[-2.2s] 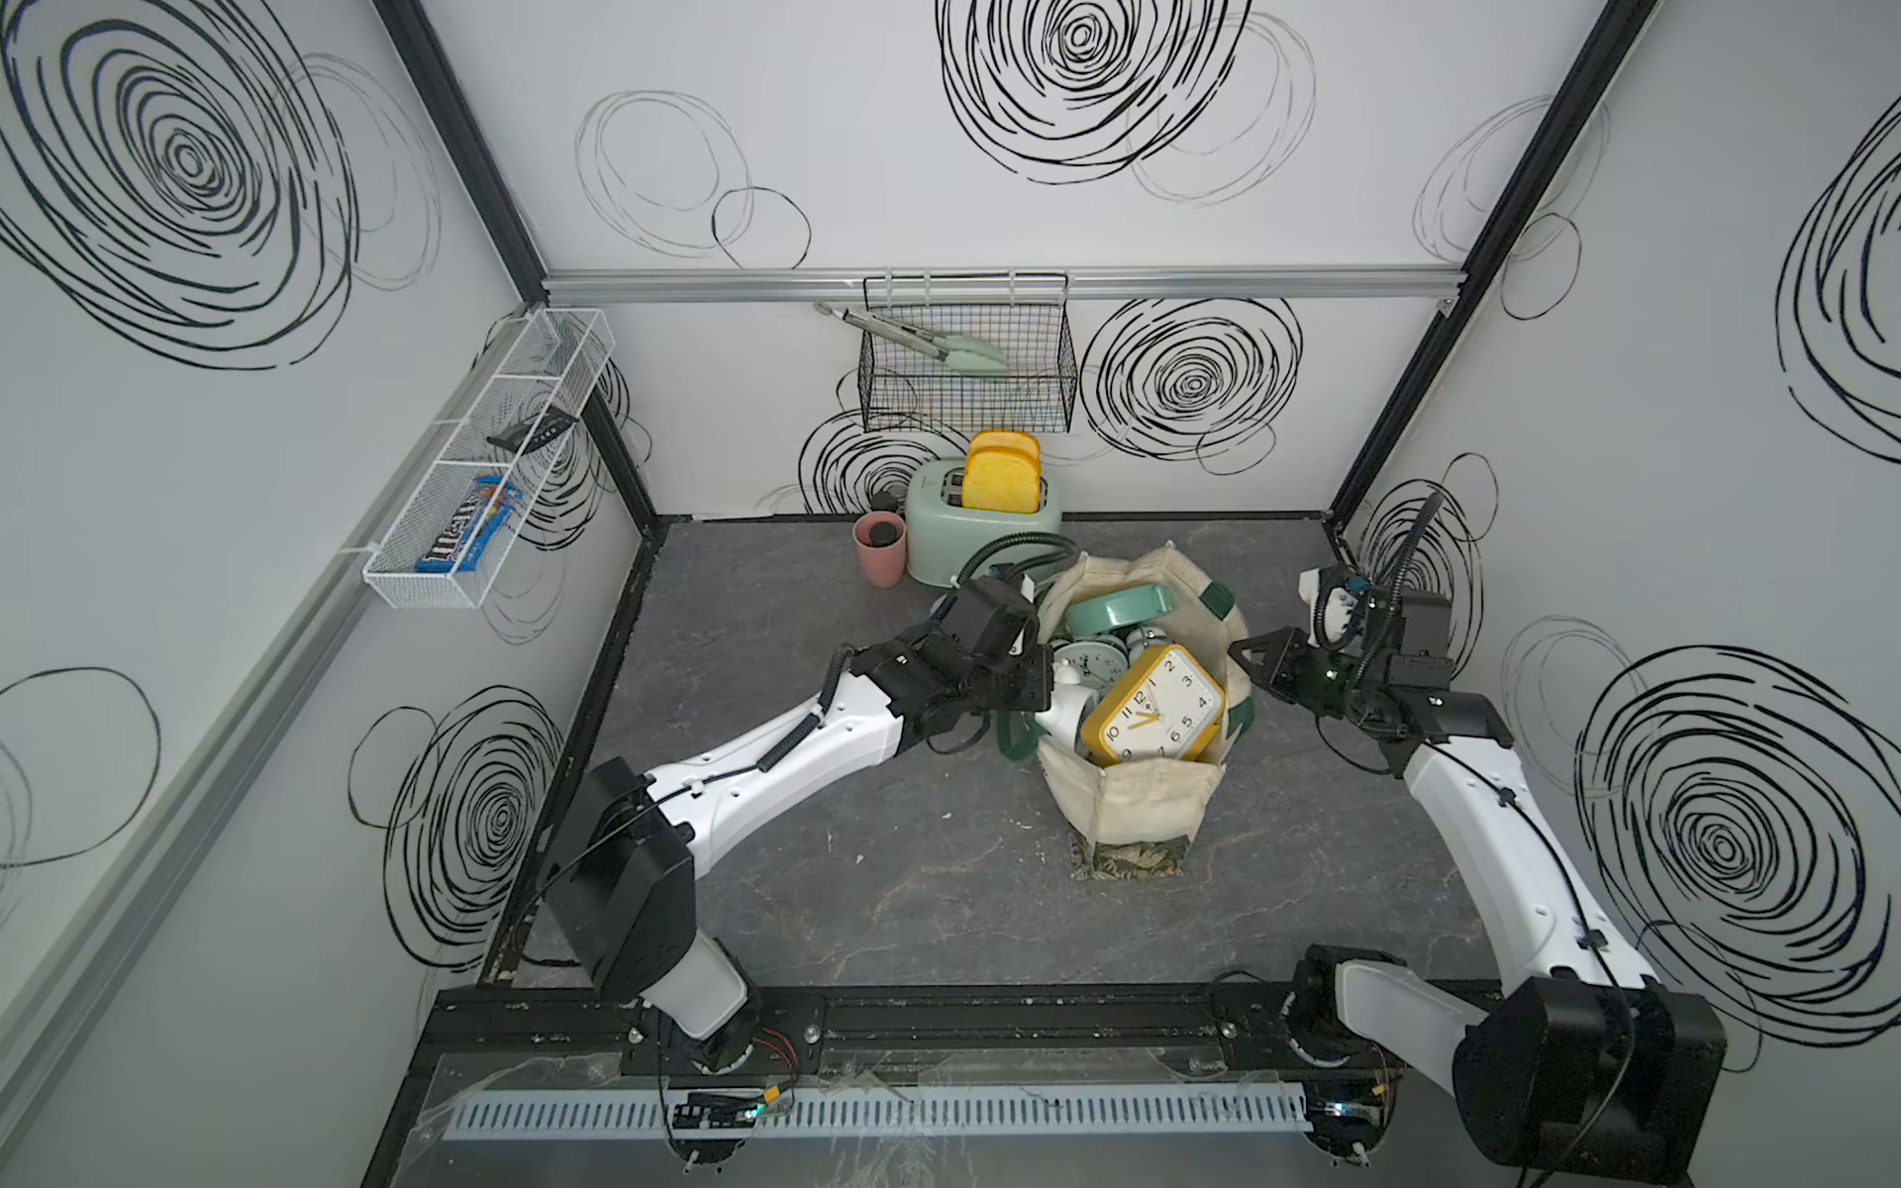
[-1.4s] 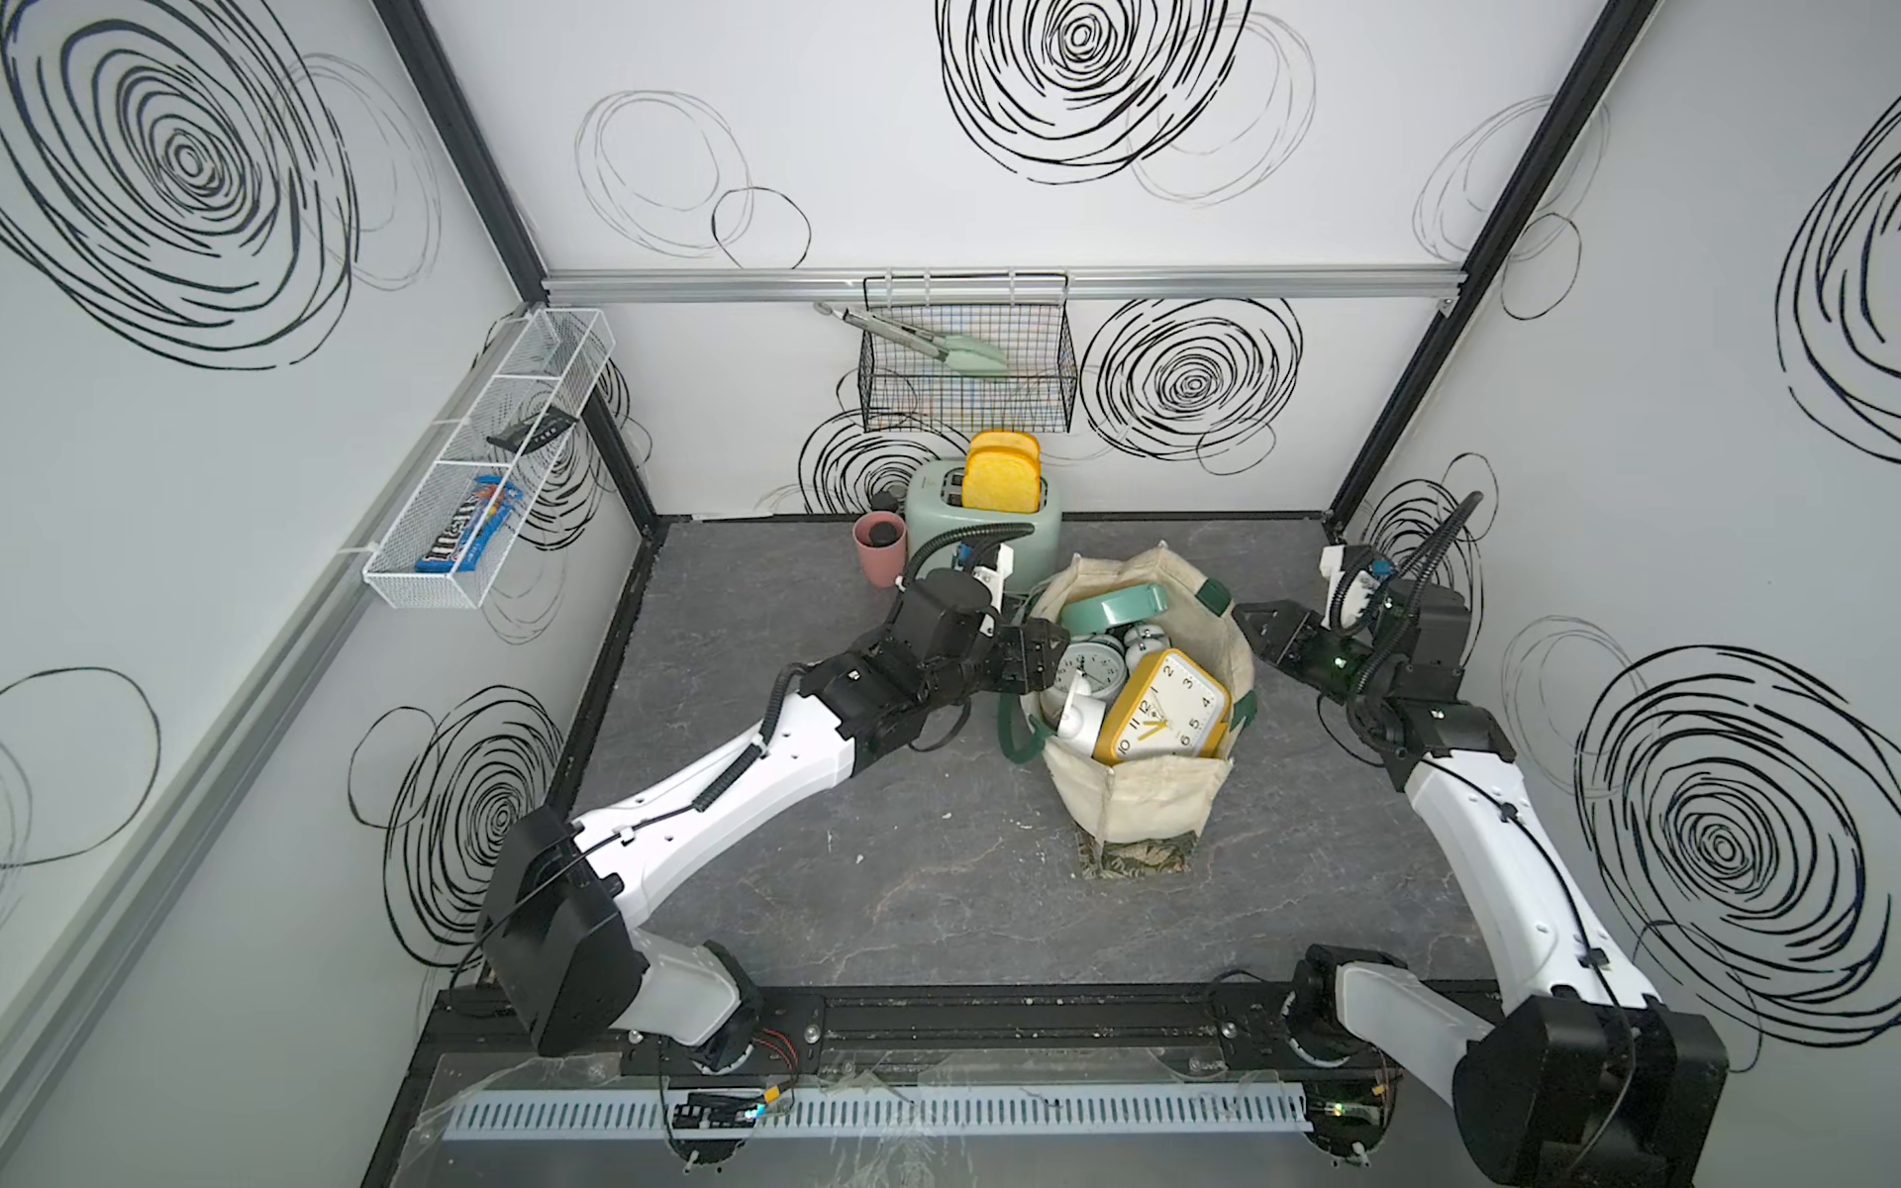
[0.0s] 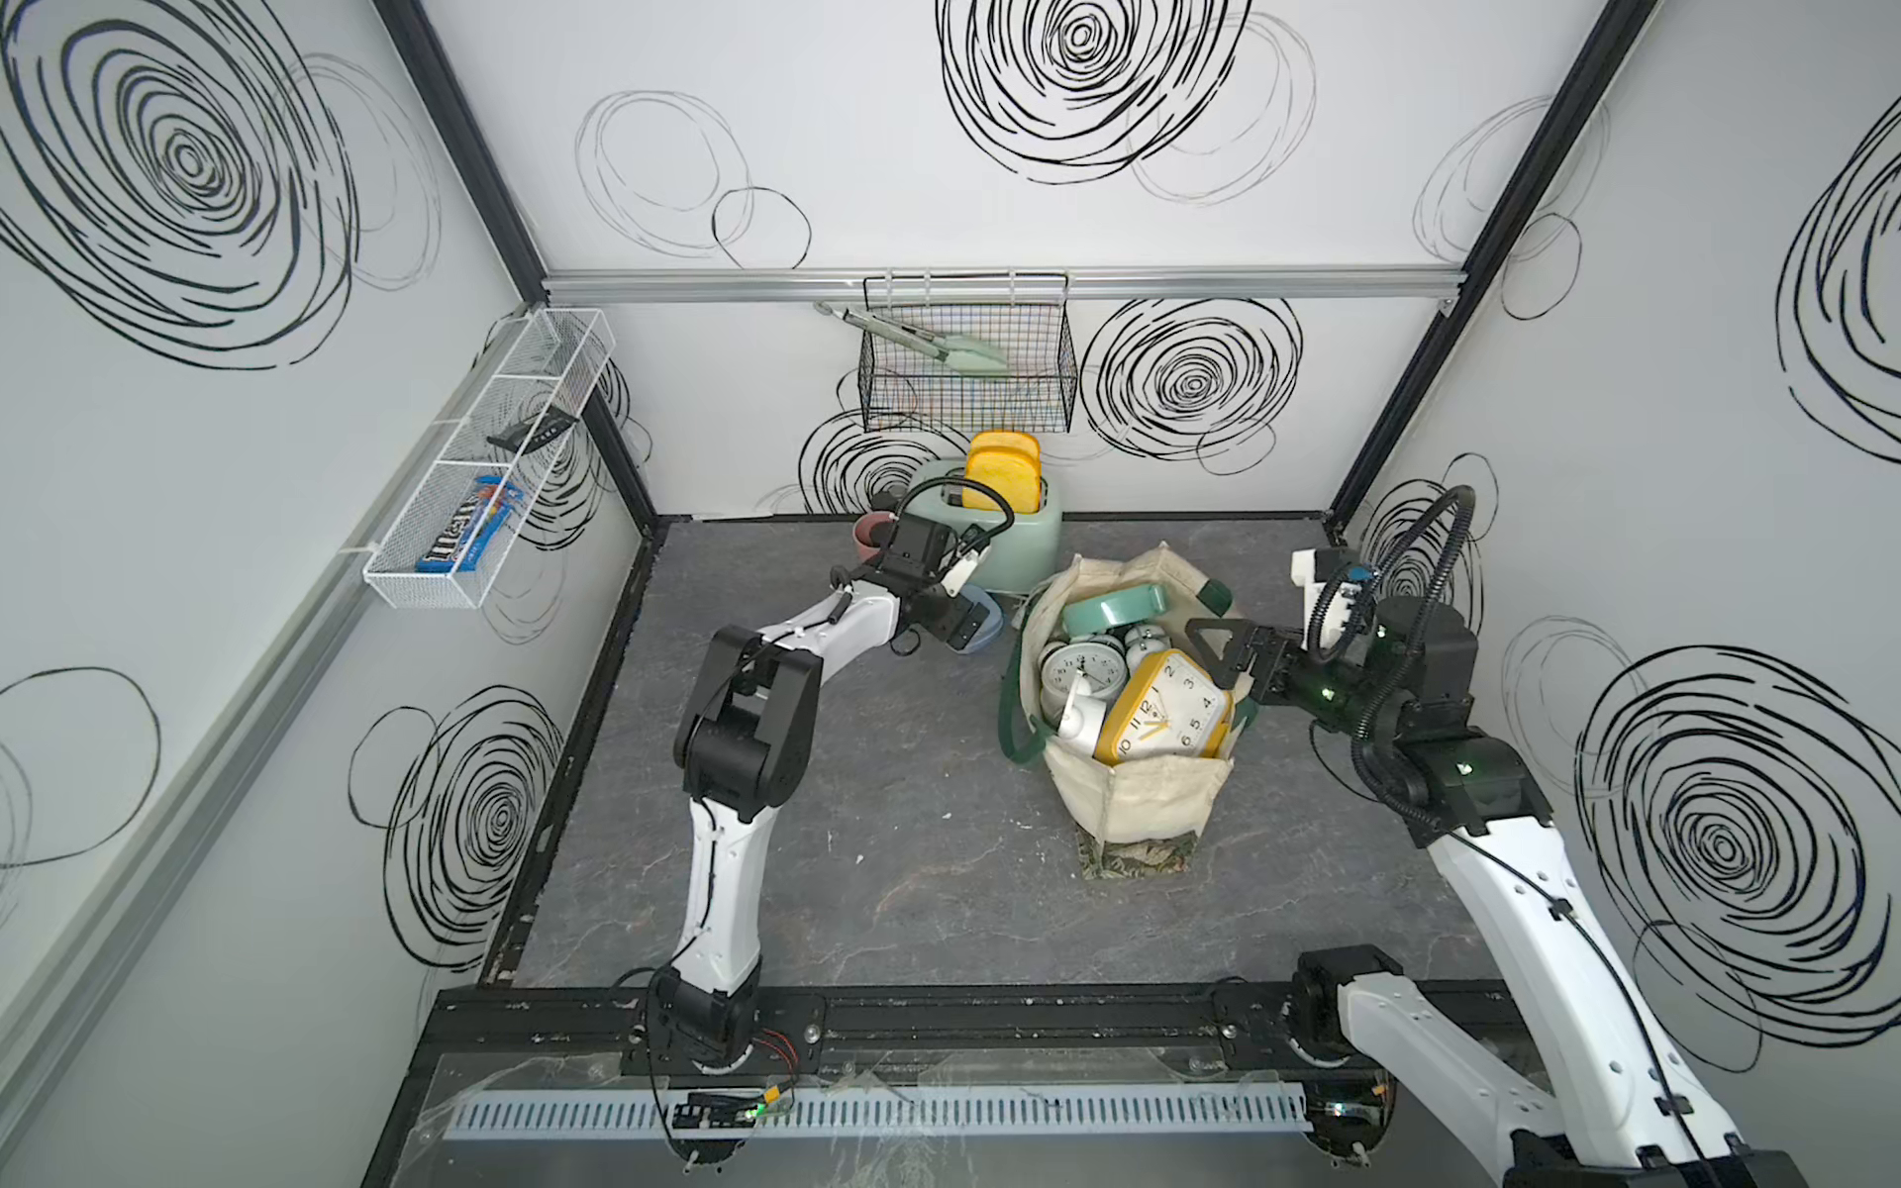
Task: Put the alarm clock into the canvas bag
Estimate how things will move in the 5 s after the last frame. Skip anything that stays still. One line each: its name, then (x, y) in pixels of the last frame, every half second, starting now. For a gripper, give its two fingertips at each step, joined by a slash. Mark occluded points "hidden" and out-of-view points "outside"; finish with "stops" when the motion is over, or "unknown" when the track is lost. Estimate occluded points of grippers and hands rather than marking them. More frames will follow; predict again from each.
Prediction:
blue alarm clock: (971, 618) (971, 618) (970, 619) (968, 621) (962, 634) (956, 647) (950, 671) (950, 674) (954, 677) (966, 667) (979, 657)
left gripper: (965, 647)/(986, 612) (965, 642)/(992, 612) (967, 640)/(994, 612) (968, 639)/(995, 612) (961, 658)/(989, 628) (954, 677)/(983, 644) (954, 701)/(986, 665) (956, 698)/(986, 665) (962, 707)/(992, 671) (970, 706)/(981, 654) (978, 705)/(969, 637)
right gripper: (1188, 624)/(1218, 683) (1179, 627)/(1215, 686) (1173, 628)/(1210, 686) (1167, 630)/(1206, 686) (1163, 627)/(1202, 683) (1158, 624)/(1197, 680) (1152, 618)/(1194, 677) (1152, 618)/(1194, 677) (1152, 618)/(1194, 677) (1109, 614)/(1153, 673) (1066, 611)/(1112, 668)

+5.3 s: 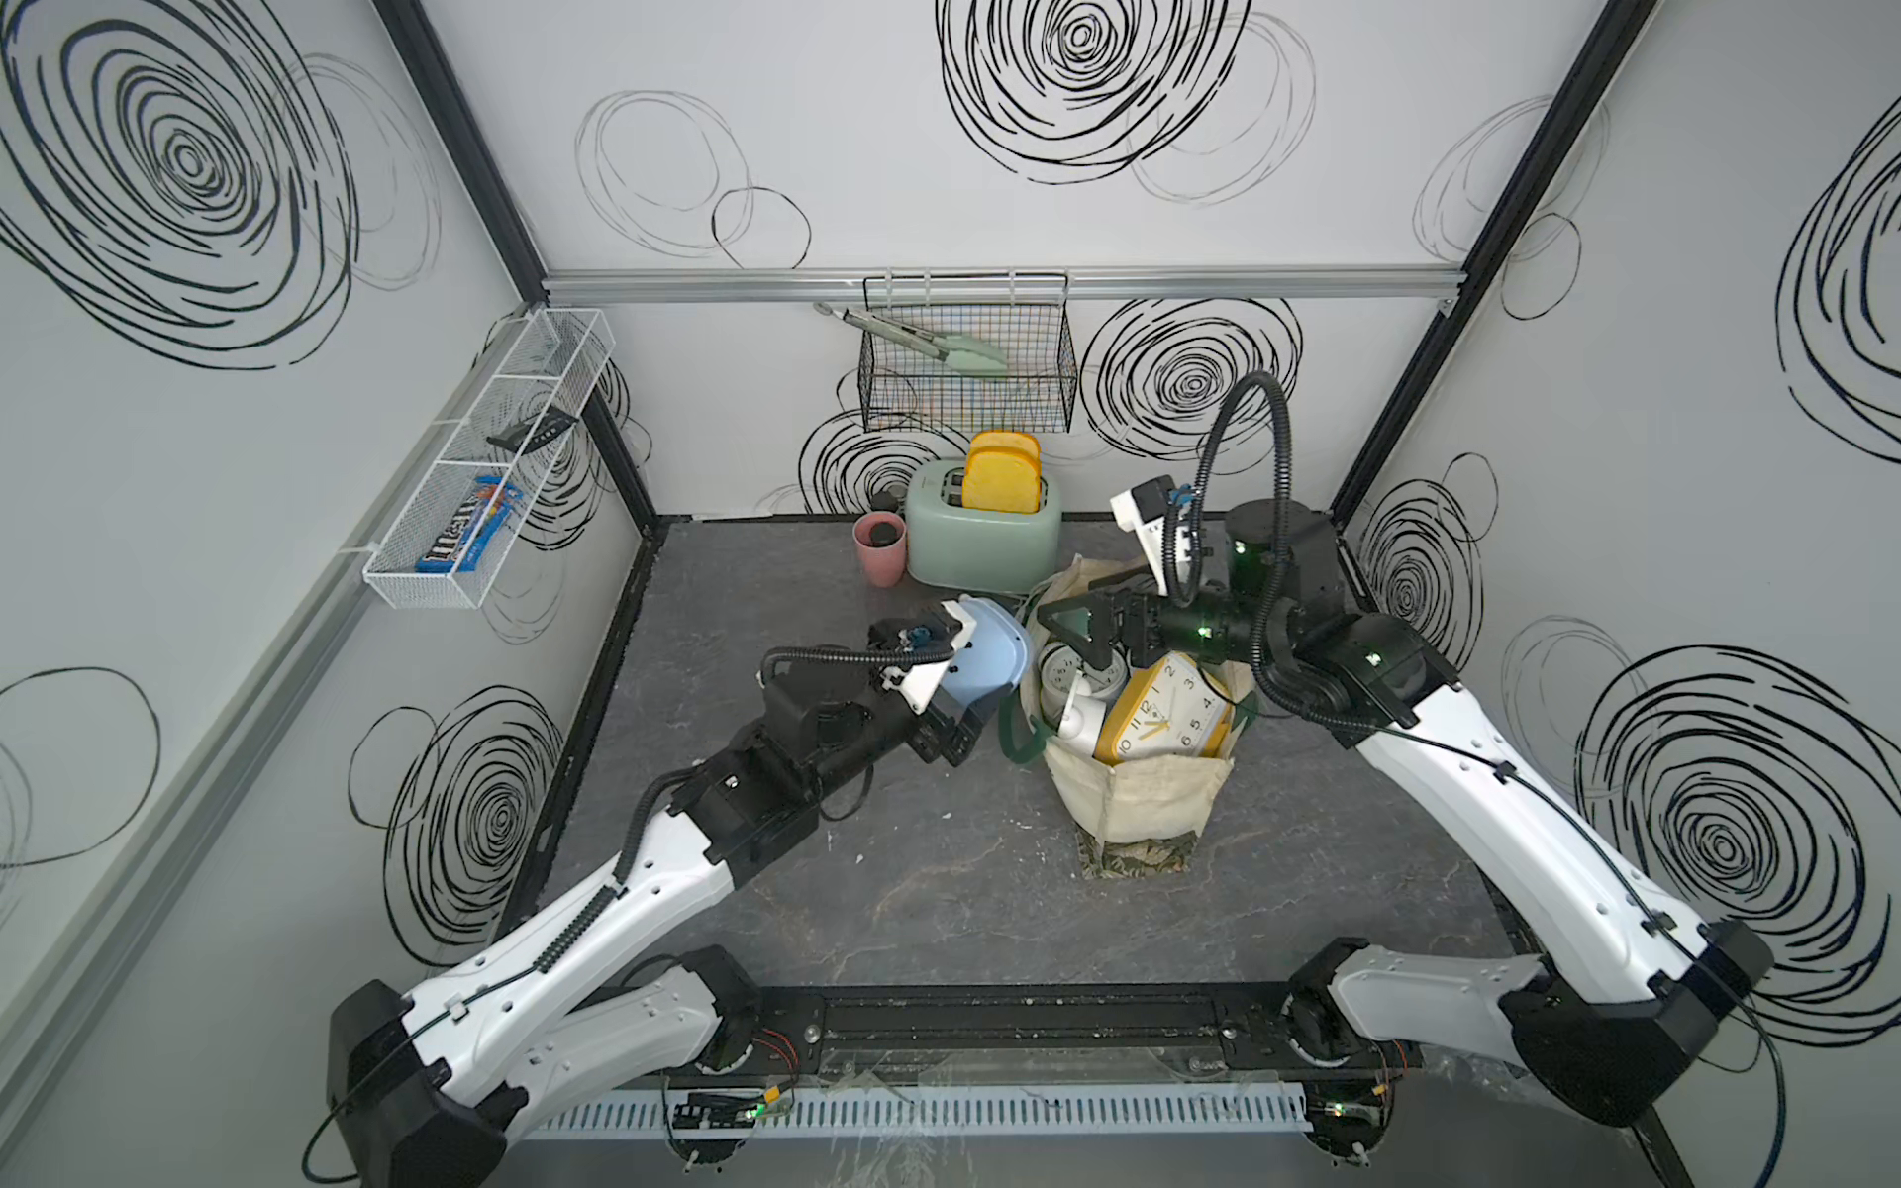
blue alarm clock: (986, 650) (1019, 674) (1019, 668) (1031, 662) (1109, 641) (1120, 647) (1120, 665) (1120, 674) (1120, 667) (1108, 659) (1077, 650)
left gripper: (983, 704)/(962, 627) (1028, 734)/(992, 659) (1028, 728)/(992, 653) (1037, 725)/(1001, 650) (1022, 763)/(1003, 691) (1063, 713)/(1037, 695) (1051, 716)/(1040, 698) (1051, 707)/(1043, 692) (1063, 694)/(1057, 679) (1055, 679)/(1052, 664) (1019, 661)/(1017, 646)
right gripper: (1040, 609)/(1087, 665) (1016, 650)/(1034, 680) (1019, 650)/(1034, 680) (1037, 653)/(1051, 680) (1111, 632)/(1126, 661) (1114, 639)/(1129, 668) (1120, 647)/(1135, 677) (1105, 642)/(1144, 680) (1183, 627)/(1199, 654) (1221, 620)/(1224, 640) (1199, 625)/(1203, 644)

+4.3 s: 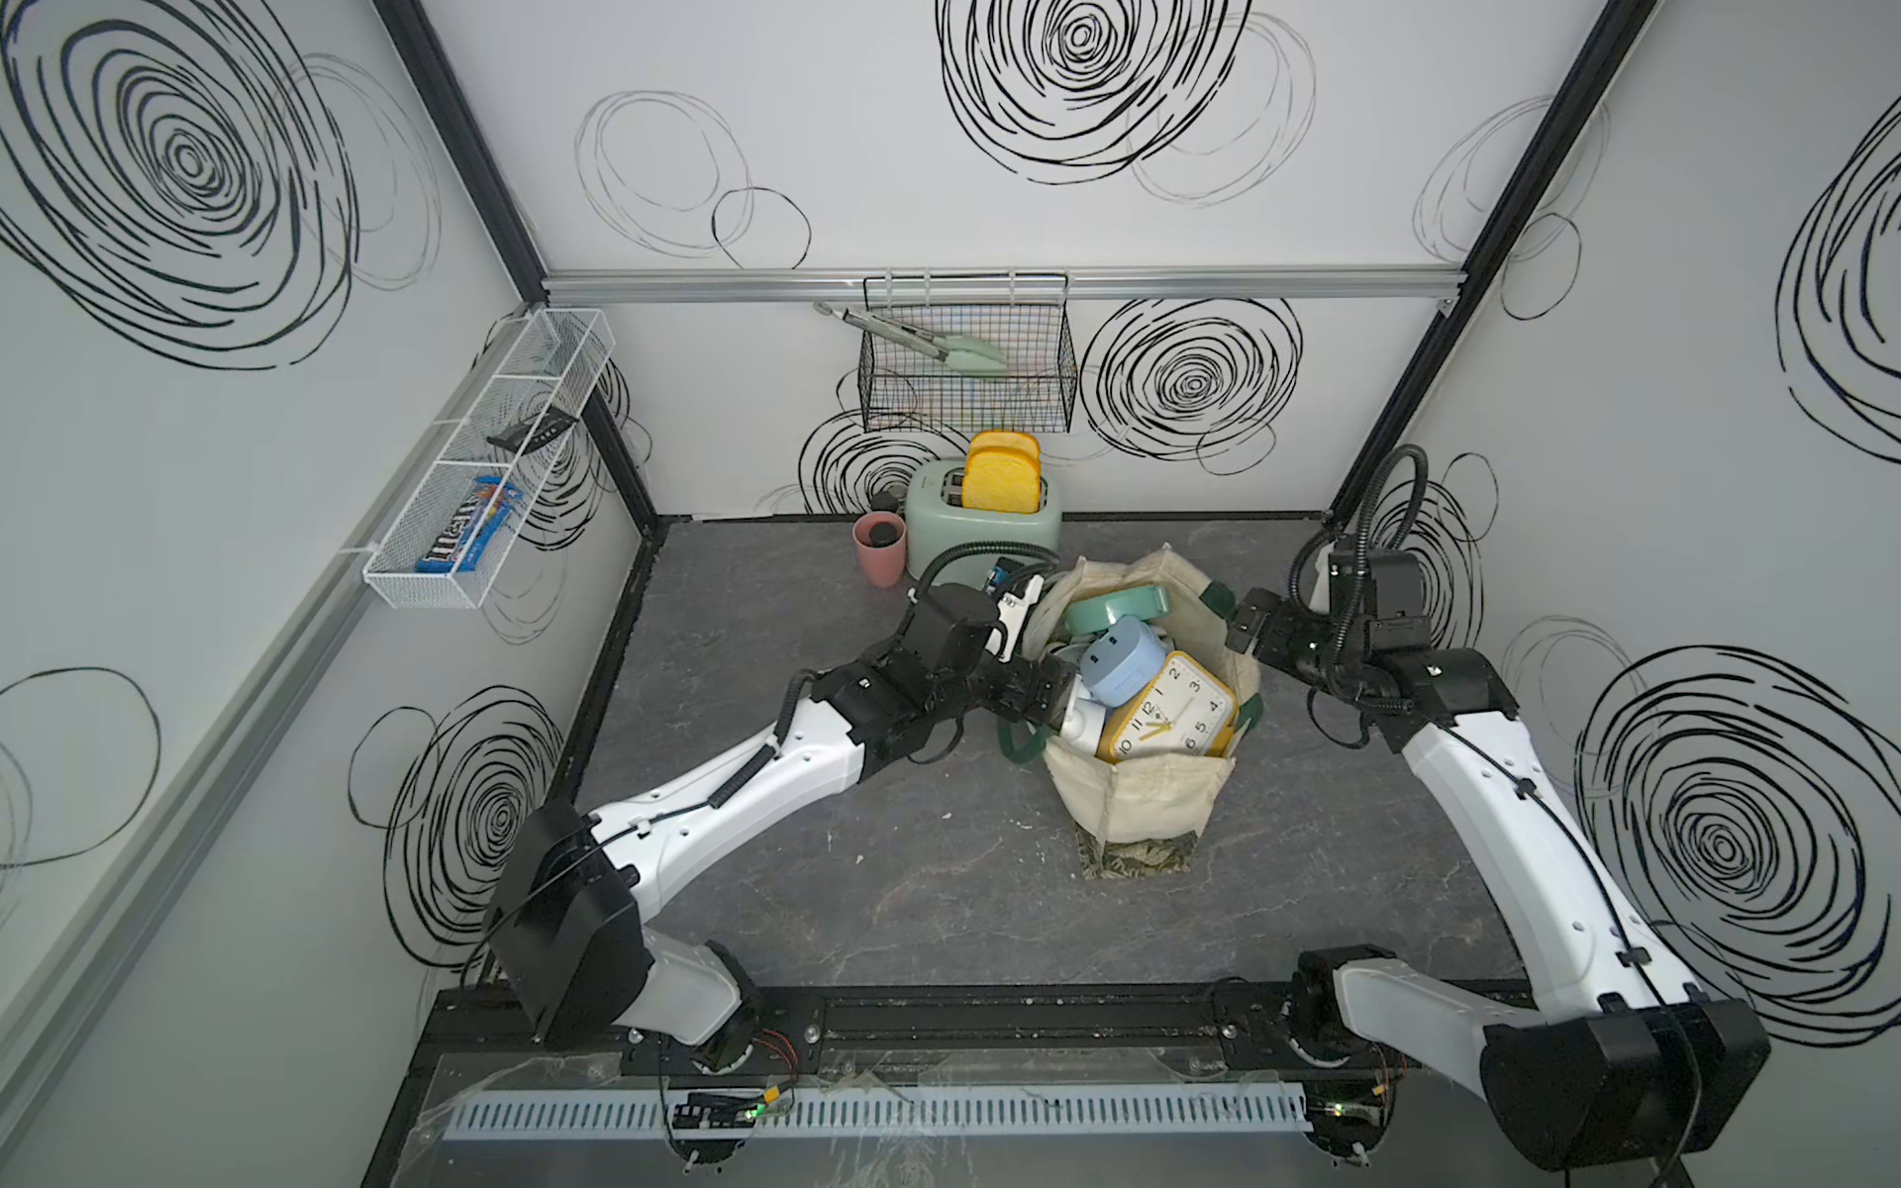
blue alarm clock: (1120, 662) (1089, 654) (1058, 645) (1023, 643) (983, 663) stops
beige canvas bag: (1135, 710) (1112, 706) (1090, 701) (1065, 702) (1035, 716) stops
left gripper: (1069, 686)/(1066, 671) (1033, 668)/(1031, 653) (997, 650)/(996, 635) (961, 642)/(961, 627) (932, 661)/(935, 641) (918, 614)/(931, 574) (830, 670)/(826, 633) (799, 731)/(782, 684) (809, 735)/(789, 682) (823, 728)/(802, 670) (820, 728)/(799, 668)
right gripper: (1230, 618)/(1233, 639) (1207, 623)/(1211, 643) (1185, 628)/(1190, 647) (1157, 636)/(1163, 653) (1114, 640)/(1126, 661) (1148, 573)/(1176, 625) (1271, 599)/(1268, 649) (1275, 658)/(1263, 702) (1249, 677)/(1246, 728) (1223, 683)/(1229, 740) (1203, 677)/(1209, 737)

